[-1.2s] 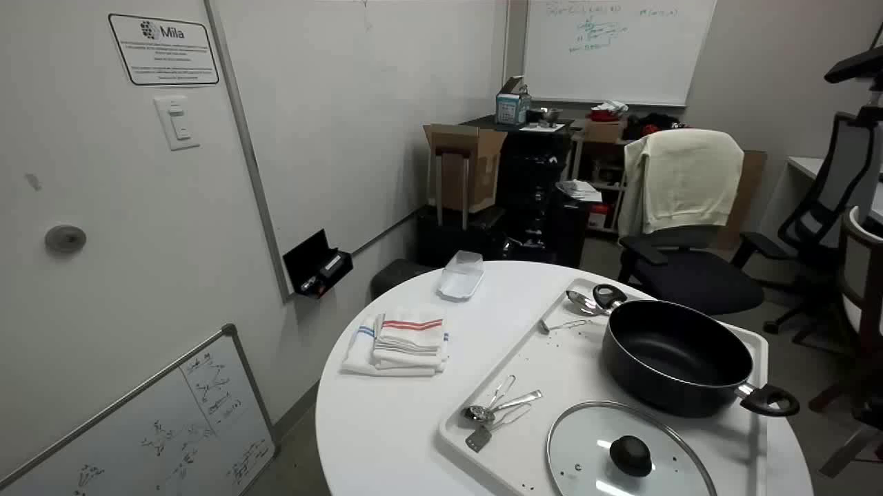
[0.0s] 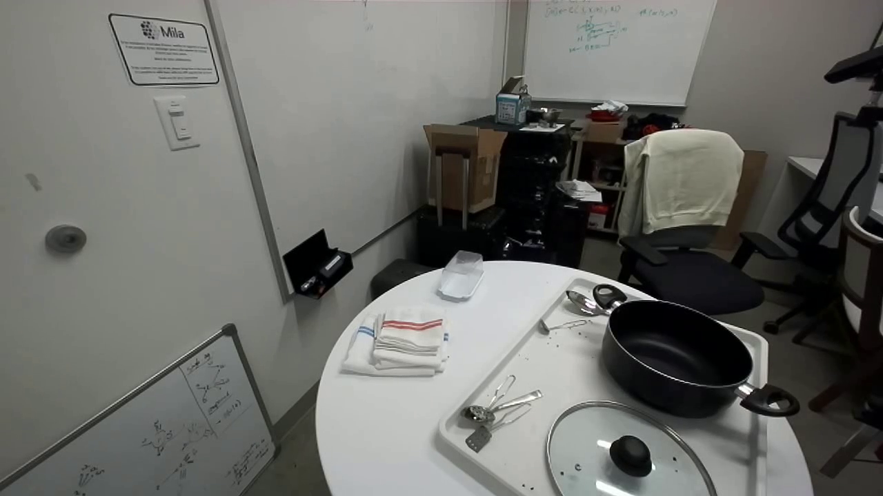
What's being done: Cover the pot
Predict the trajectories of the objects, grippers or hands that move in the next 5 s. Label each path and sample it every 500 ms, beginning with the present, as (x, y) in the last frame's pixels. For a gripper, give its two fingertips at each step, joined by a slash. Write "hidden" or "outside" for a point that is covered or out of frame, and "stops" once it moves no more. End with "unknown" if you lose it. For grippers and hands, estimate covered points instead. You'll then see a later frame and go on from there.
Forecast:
glass lid with black knob: (631, 466) (631, 466) (631, 466) (631, 466) (631, 466) (631, 466) (631, 469) (629, 464) (628, 456) (633, 436) (657, 420)
gripper: outside (793, 247)/(807, 281) (727, 318)/(749, 362) (694, 370)/(720, 420) (666, 403)/(690, 455) (635, 425)/(656, 478) (624, 440)/(639, 480) (624, 443)/(634, 472) (620, 430)/(631, 458) (624, 405)/(637, 433) (645, 383)/(658, 410)

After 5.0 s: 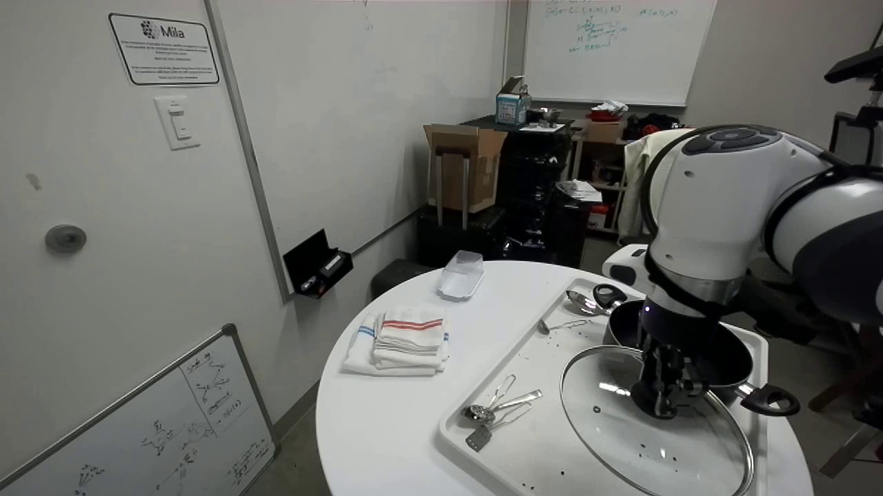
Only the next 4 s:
glass lid with black knob: (657, 420) (676, 383) (688, 363) (699, 344) (694, 338) (683, 340) stops
gripper: (645, 383)/(658, 410) (668, 348)/(677, 370) (686, 326)/(687, 343) (701, 315)/(697, 329) (697, 311)/(689, 322) (685, 315)/(676, 325) (680, 317)/(671, 327) (680, 316)/(669, 327) (683, 297)/(666, 315)

